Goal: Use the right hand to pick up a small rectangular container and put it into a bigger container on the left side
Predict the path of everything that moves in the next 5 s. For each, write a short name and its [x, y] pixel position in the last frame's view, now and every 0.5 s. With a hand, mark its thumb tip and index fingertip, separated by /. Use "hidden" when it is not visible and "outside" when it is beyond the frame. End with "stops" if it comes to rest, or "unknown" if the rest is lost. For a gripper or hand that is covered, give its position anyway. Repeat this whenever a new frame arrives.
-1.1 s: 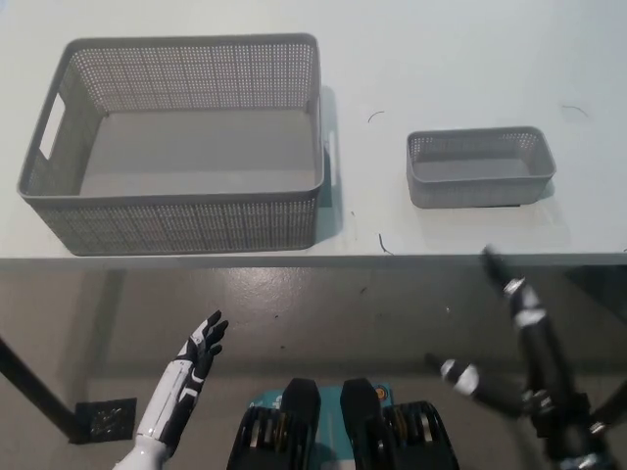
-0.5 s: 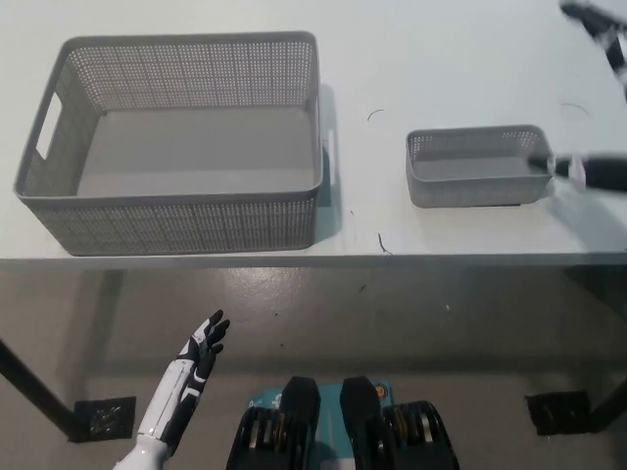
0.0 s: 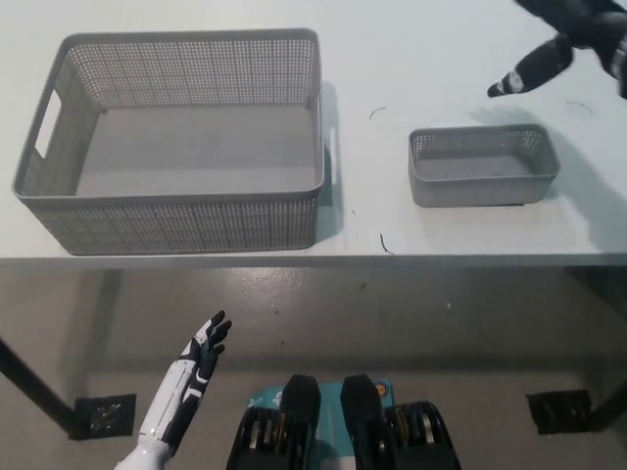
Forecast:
small gray rectangular basket: [481, 165] [481, 165] [481, 165] [481, 165] [481, 165] [482, 168] [482, 166] [466, 150] [433, 18] hidden [164, 29]
left robot hand: [215, 353]/[230, 321] [220, 355]/[233, 320] [221, 352]/[234, 312] [224, 353]/[237, 312] [228, 352]/[240, 311] [229, 353]/[241, 311] [231, 350]/[242, 307] [232, 349]/[242, 307] [233, 347]/[244, 305] [237, 348]/[248, 306] [240, 351]/[252, 309]
right robot hand: [489, 94]/[480, 0] [490, 135]/[450, 60] [461, 149]/[425, 83] [482, 163]/[448, 99] [484, 189]/[452, 125] [477, 200]/[452, 133] [467, 203]/[453, 131] [440, 174]/[456, 105] [403, 40]/[419, 0] outside [144, 64]/[147, 3]

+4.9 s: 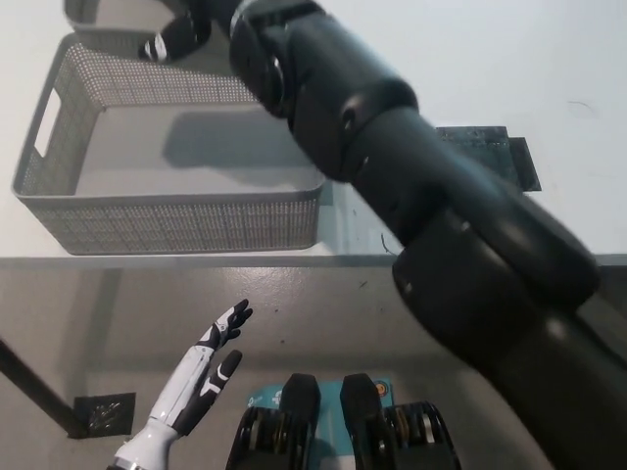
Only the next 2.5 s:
small gray rectangular basket: [159, 18] [186, 76] [196, 135] [198, 147] stops
right robot hand: [140, 52]/[145, 0] [162, 115]/[156, 15] [148, 104]/[144, 12] outside [360, 1]/[394, 0] [383, 292]/[408, 189]

